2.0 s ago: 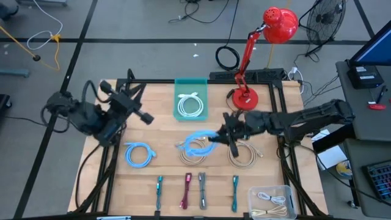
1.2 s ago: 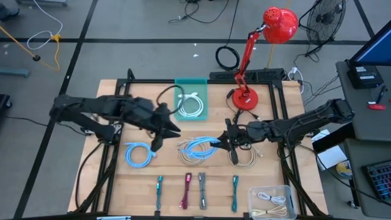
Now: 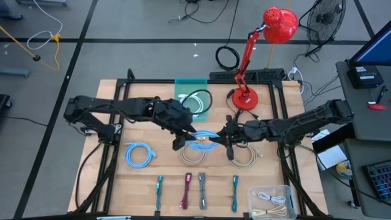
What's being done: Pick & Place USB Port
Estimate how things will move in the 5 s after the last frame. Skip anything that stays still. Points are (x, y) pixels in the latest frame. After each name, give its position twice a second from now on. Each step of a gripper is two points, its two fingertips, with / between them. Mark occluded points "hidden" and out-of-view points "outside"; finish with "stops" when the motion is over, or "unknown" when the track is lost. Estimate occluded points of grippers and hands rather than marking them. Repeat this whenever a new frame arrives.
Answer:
coiled blue cable: (202, 141) (203, 137) (203, 138) (203, 138) (202, 147) (189, 149) (180, 152) (182, 155) (184, 156) (185, 155) (186, 145)
robot's left gripper: (197, 131)/(197, 138) (193, 120)/(194, 128) (195, 123)/(195, 138) (198, 123)/(198, 138) (196, 141)/(196, 142) (182, 146)/(182, 147) (172, 144)/(172, 145) (176, 151)/(176, 152) (180, 149)/(180, 149) (183, 144)/(183, 145) (166, 114)/(165, 118)
robot's right gripper: (208, 136)/(208, 136) (208, 137)/(208, 136) (208, 137)/(208, 136) (208, 136)/(208, 136) (208, 144)/(208, 143) (213, 155)/(211, 148) (201, 153)/(197, 147) (200, 154)/(195, 148) (197, 151)/(195, 146) (195, 148)/(195, 147) (195, 142)/(195, 142)

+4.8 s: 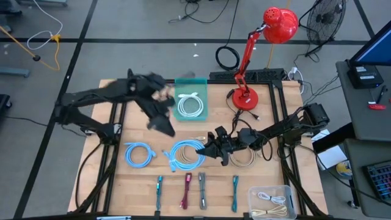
coiled blue cable: (186, 155) (185, 134) (184, 113) (185, 100) (188, 99) (191, 94) stops
robot's left gripper: (175, 132)/(175, 134) (167, 122)/(166, 127) (177, 123)/(178, 125) (181, 118)/(181, 120) (179, 123)/(179, 125) (170, 121)/(172, 124) (166, 118)/(167, 121) (165, 118)/(167, 121) (165, 119)/(167, 121) (166, 119)/(168, 122) (161, 114)/(164, 117)
robot's right gripper: (196, 150)/(196, 149) (193, 116)/(193, 116) (194, 91)/(194, 91) (191, 99)/(191, 99) (193, 96)/(193, 96) (200, 88)/(200, 88) (195, 87)/(196, 87) (195, 89)/(196, 90) (196, 86)/(201, 89) (204, 83)/(210, 84) (189, 112)/(191, 108)

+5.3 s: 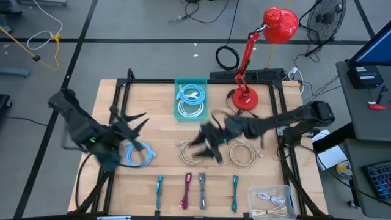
coiled blue cable: (139, 155) (139, 155) (139, 155) (139, 155) (140, 155) (140, 157) (141, 159) (144, 157) (157, 154) (169, 147) (177, 142)
robot's left gripper: (147, 114)/(150, 119) (149, 142)/(150, 147) (131, 144)/(133, 148) (135, 143)/(136, 147) (137, 142)/(138, 146) (140, 143)/(141, 146) (140, 144)/(142, 152) (144, 149)/(144, 150) (158, 136)/(158, 137) (171, 136)/(171, 137) (181, 135)/(181, 136)
robot's right gripper: (191, 156)/(188, 146) (206, 190)/(203, 177) (207, 174)/(207, 162) (210, 168)/(209, 157) (209, 166)/(209, 156) (209, 167)/(209, 156) (209, 167)/(209, 156) (209, 167)/(209, 156) (208, 164)/(209, 154) (204, 151)/(206, 145) (202, 148)/(202, 142)

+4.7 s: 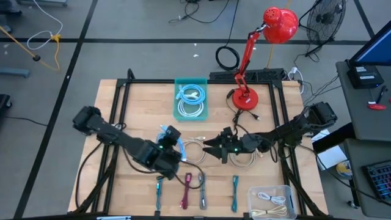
coiled blue cable: (173, 142) (181, 142) (188, 142) (193, 142) (193, 138) (199, 135) (195, 140) (192, 107) (197, 84) (198, 121) (198, 150)
robot's left gripper: (178, 135)/(177, 136) (188, 135)/(187, 136) (200, 134)/(199, 135) (204, 136)/(203, 137) (195, 121)/(194, 123) (166, 106)/(170, 111) (156, 105)/(159, 108) (147, 99)/(151, 101) (156, 106)/(159, 109) (174, 124)/(174, 129) (185, 142)/(181, 153)
robot's right gripper: (203, 148)/(203, 142) (202, 146)/(202, 141) (201, 146)/(201, 141) (201, 146)/(201, 142) (202, 144)/(202, 143) (206, 144)/(207, 142) (209, 149)/(209, 146) (202, 121)/(201, 118) (207, 85)/(207, 84) (210, 148)/(208, 145) (211, 156)/(211, 153)

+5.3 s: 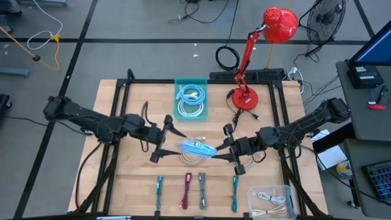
coiled blue cable: (199, 148) (195, 145) (194, 142) (195, 130) (186, 89) (190, 100) stops
robot's left gripper: (187, 137)/(181, 154) (186, 131)/(182, 149) (188, 137)/(187, 144) (189, 124)/(189, 125) (180, 93)/(180, 93) (185, 103)/(186, 103) (185, 97)/(186, 97) (188, 102)/(189, 102) (185, 103)/(188, 104) (184, 104)/(187, 104) (180, 99)/(187, 100)
robot's right gripper: (211, 155)/(210, 152) (207, 152)/(207, 149) (207, 150)/(206, 147) (207, 146)/(207, 138) (215, 148)/(216, 135) (216, 150)/(218, 138) stops

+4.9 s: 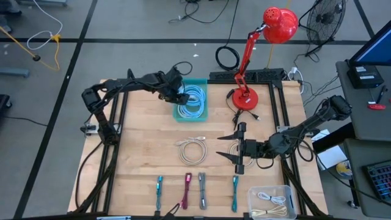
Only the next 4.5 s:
robot's left gripper: (178, 102)/(185, 104) (193, 95)/(197, 97) (182, 143)/(182, 155) (185, 144)/(190, 155) (196, 118)/(203, 128) (196, 129)/(201, 140) (195, 134)/(199, 146) (190, 135)/(193, 147) (180, 142)/(182, 155) (176, 144)/(180, 155)
robot's right gripper: (217, 151)/(218, 139) (216, 152)/(217, 139) (226, 157)/(226, 145) (227, 158)/(226, 145) (236, 126)/(241, 118) (236, 141)/(241, 134) (229, 161)/(231, 153) (215, 184)/(215, 177) (216, 185)/(214, 178) (236, 184)/(235, 177)

